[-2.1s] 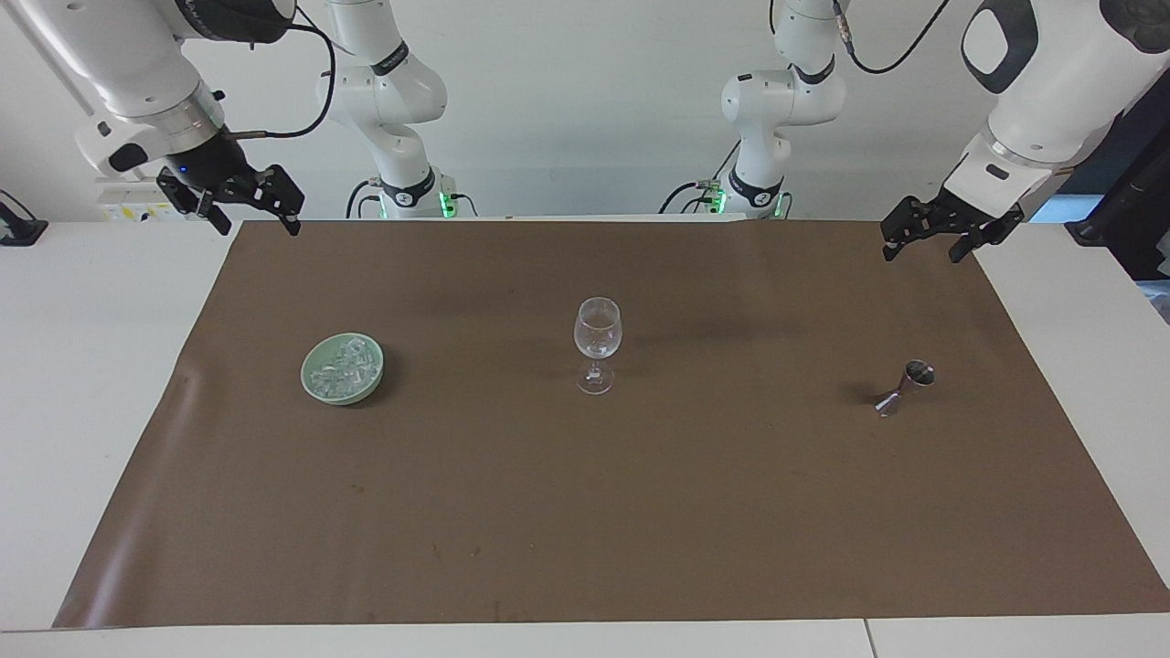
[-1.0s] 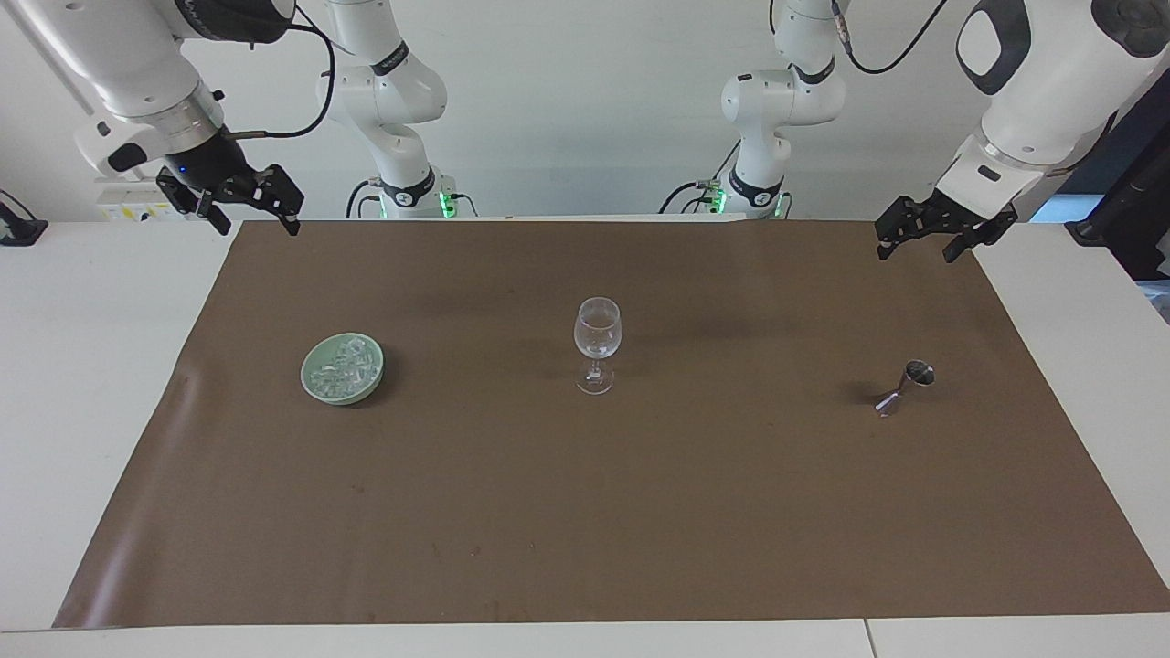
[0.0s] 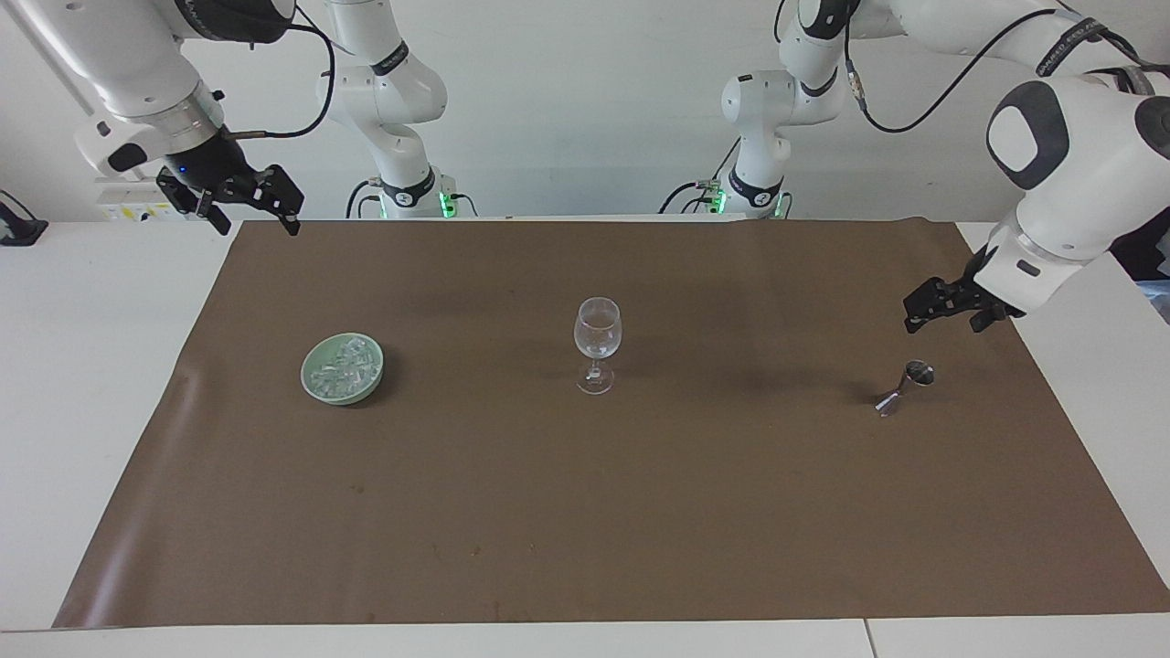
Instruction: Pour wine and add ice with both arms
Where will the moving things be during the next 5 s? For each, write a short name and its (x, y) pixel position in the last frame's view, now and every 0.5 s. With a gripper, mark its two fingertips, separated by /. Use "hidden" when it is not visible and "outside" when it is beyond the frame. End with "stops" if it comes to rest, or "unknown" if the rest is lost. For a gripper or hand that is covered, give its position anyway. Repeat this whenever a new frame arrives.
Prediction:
right gripper: (910, 331)/(976, 331) (955, 358)/(961, 364) (972, 391)/(960, 363) (976, 402)/(961, 352) (962, 401)/(938, 352) (946, 402)/(912, 355) (927, 399)/(887, 356) (918, 402)/(871, 364) (919, 404)/(872, 368) (914, 403)/(878, 378) (906, 392)/(893, 380)

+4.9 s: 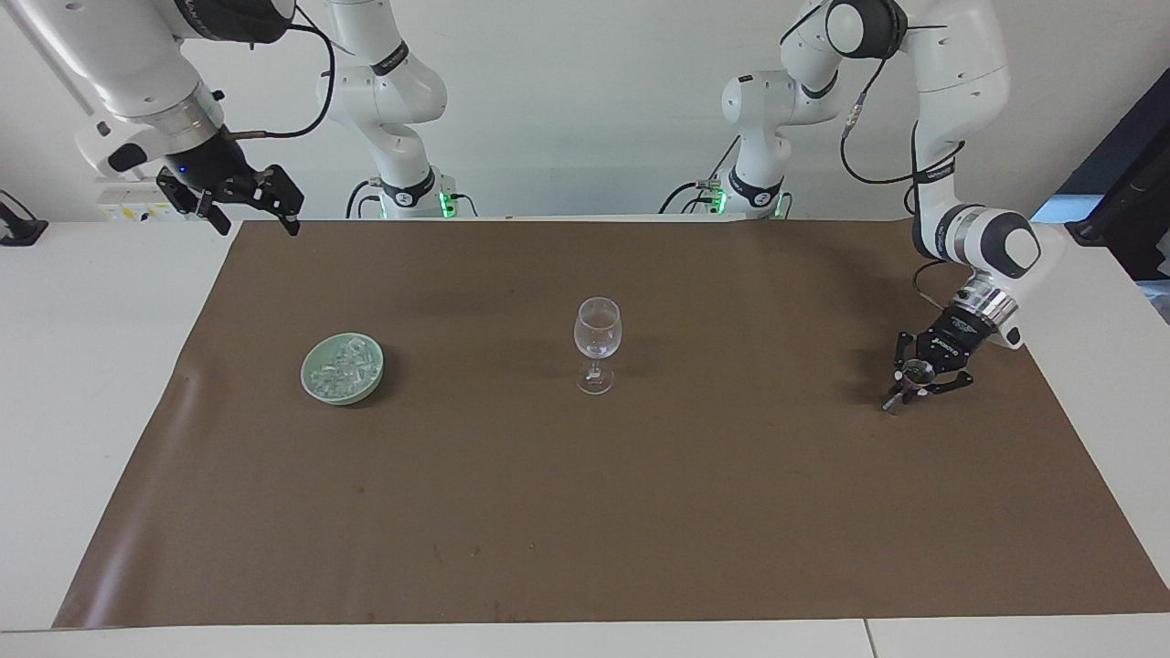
metal jigger: (907, 384) (901, 364) (858, 338) (759, 319) (682, 302) (652, 308) (648, 313) (653, 316) (649, 308) stops
right gripper: (907, 395)/(894, 384) (903, 377)/(888, 365) (857, 352)/(842, 342) (760, 332)/(747, 322) (685, 314)/(675, 304) (654, 323)/(653, 307) (648, 329)/(652, 310) (653, 331)/(658, 311) (649, 323)/(653, 303) stops

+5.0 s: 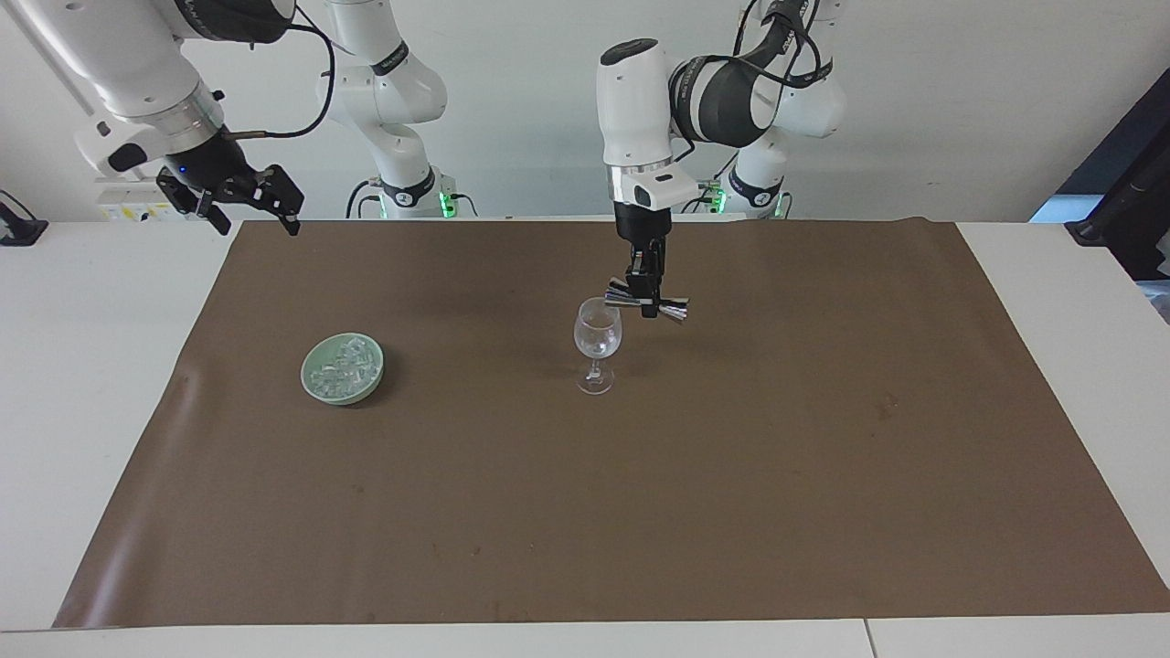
metal jigger: (645, 302) (641, 299) (648, 304) (666, 315) (747, 337) (858, 363) (905, 380) stops
left gripper: (225, 232)/(294, 234) (225, 232)/(294, 234) (224, 232)/(294, 234) (218, 232)/(288, 234) (236, 250)/(304, 251) (269, 289)/(333, 287) (304, 332)/(365, 324) (312, 348)/(371, 337) (317, 365)/(367, 354) (327, 379)/(374, 367) (331, 382)/(377, 369)
right gripper: (649, 318)/(649, 298) (643, 315)/(645, 295) (650, 319)/(652, 301) (668, 332)/(672, 313) (752, 352)/(747, 335) (867, 374)/(853, 361) (911, 389)/(893, 380) (904, 394)/(888, 385) (904, 393)/(887, 384) (908, 393)/(889, 384) (920, 397)/(877, 376)

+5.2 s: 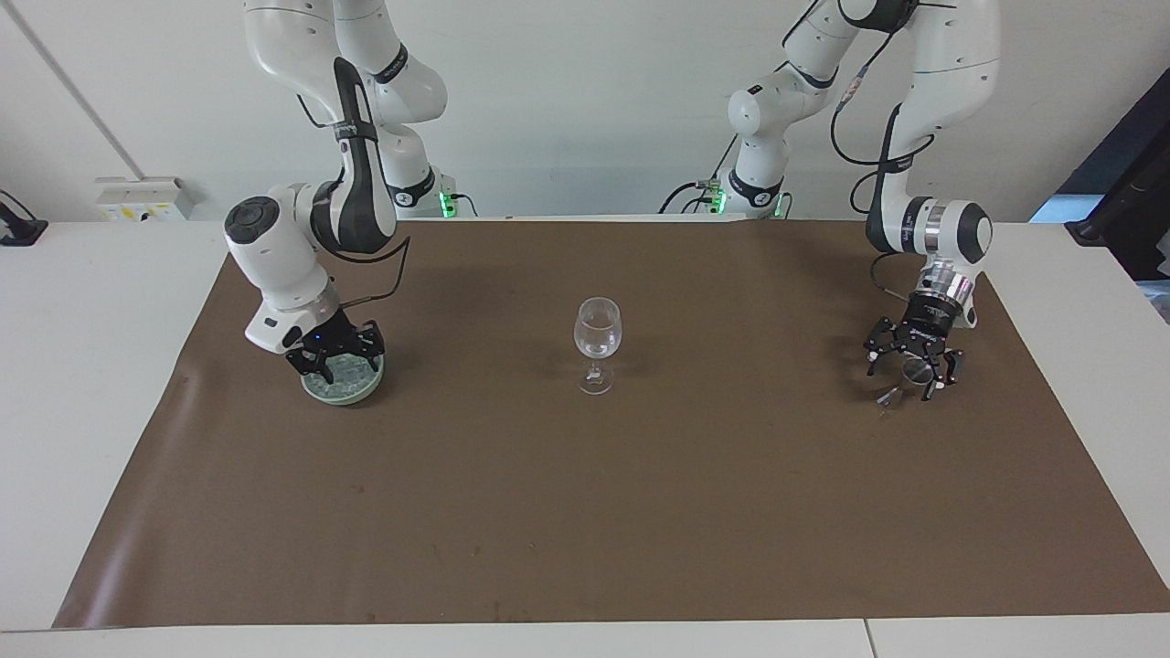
clear ice cube: (351, 375) (351, 375) (351, 375) (351, 375) (351, 375) (351, 375) (351, 375) (347, 368) (335, 349) (391, 317) (467, 285)
left gripper: (331, 382)/(377, 369) (333, 382)/(373, 373) (336, 382)/(370, 374) (339, 382)/(369, 375) (340, 381)/(367, 374) (341, 380)/(364, 374) (343, 380)/(359, 377) (339, 373)/(356, 370) (327, 354)/(346, 349) (382, 321)/(402, 317) (458, 289)/(478, 286)
right gripper: (925, 398)/(870, 373) (918, 392)/(863, 365) (935, 376)/(891, 344) (965, 365)/(939, 328) (966, 358)/(956, 329) (897, 339)/(897, 330) (877, 294)/(907, 286) (896, 269)/(960, 263) (891, 272)/(954, 267) (879, 268)/(942, 263) (869, 263)/(933, 259)

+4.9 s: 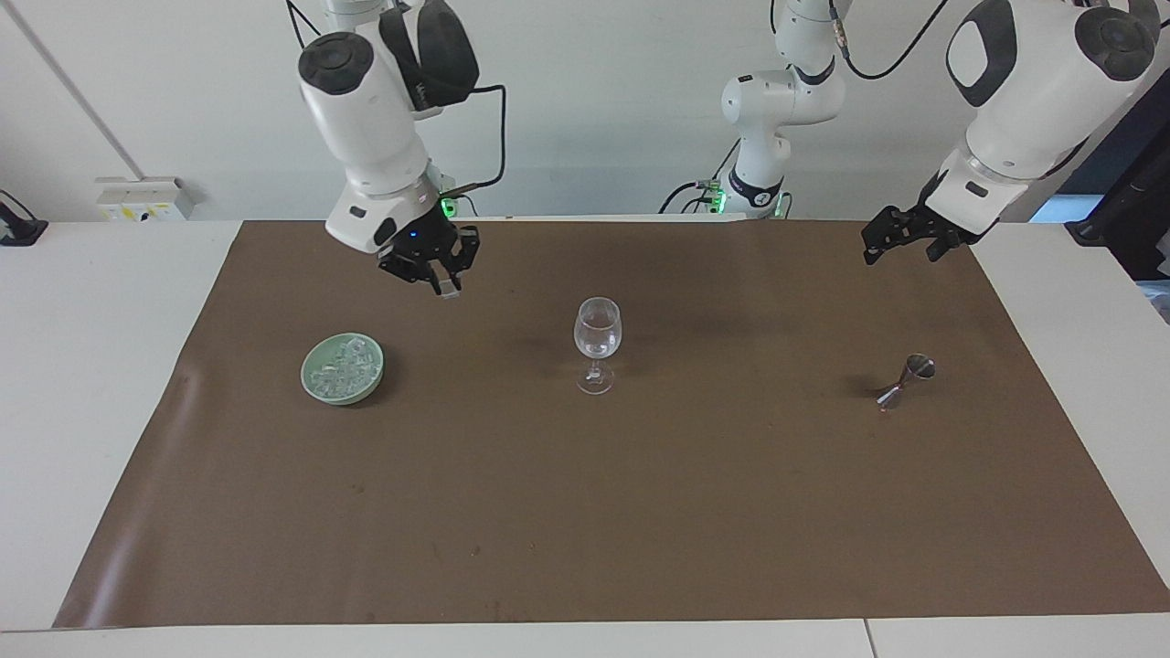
clear ice cube: (448, 289) (550, 270) (591, 300) (600, 305) (600, 309) (598, 309) (598, 338) stops
left gripper: (439, 292)/(459, 289) (539, 274)/(561, 272) (580, 305)/(600, 305) (591, 309)/(611, 309) (589, 312)/(609, 312) (587, 313)/(609, 311) (580, 308)/(604, 308) (511, 299)/(557, 300) (353, 265)/(428, 268) (278, 236)/(355, 240) (268, 230)/(345, 233)

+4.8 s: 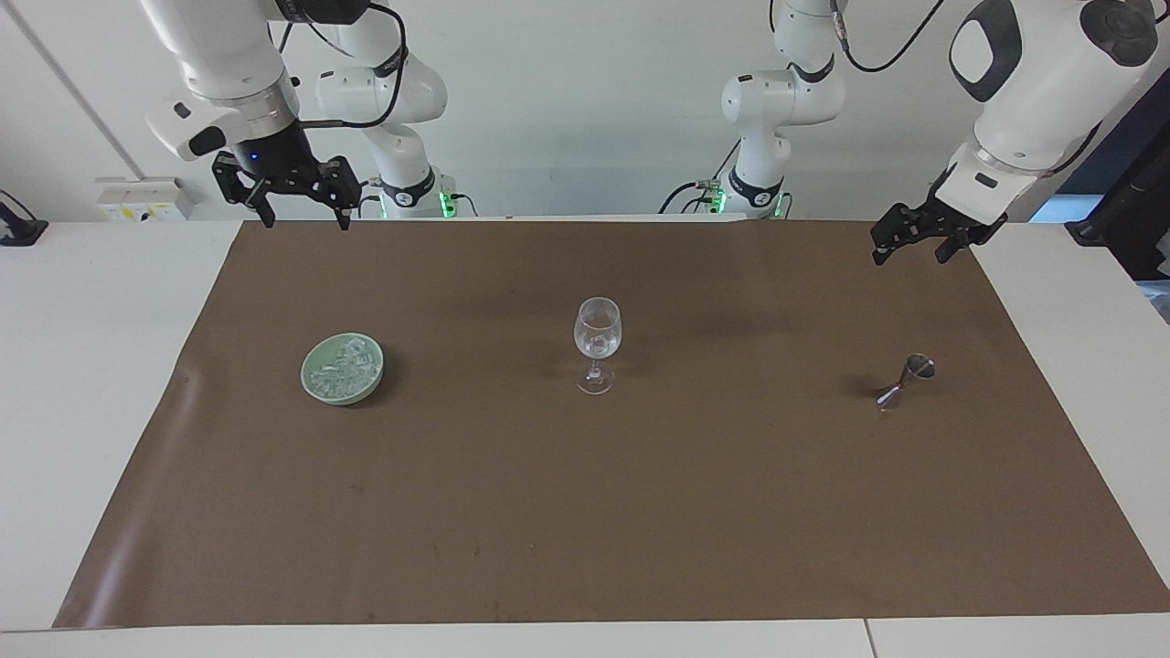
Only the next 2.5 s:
left gripper: (269, 227)/(346, 228) (268, 235)/(345, 238) (266, 241)/(343, 245) (255, 241)/(330, 246) (238, 242)/(310, 249) (236, 243)/(307, 249)

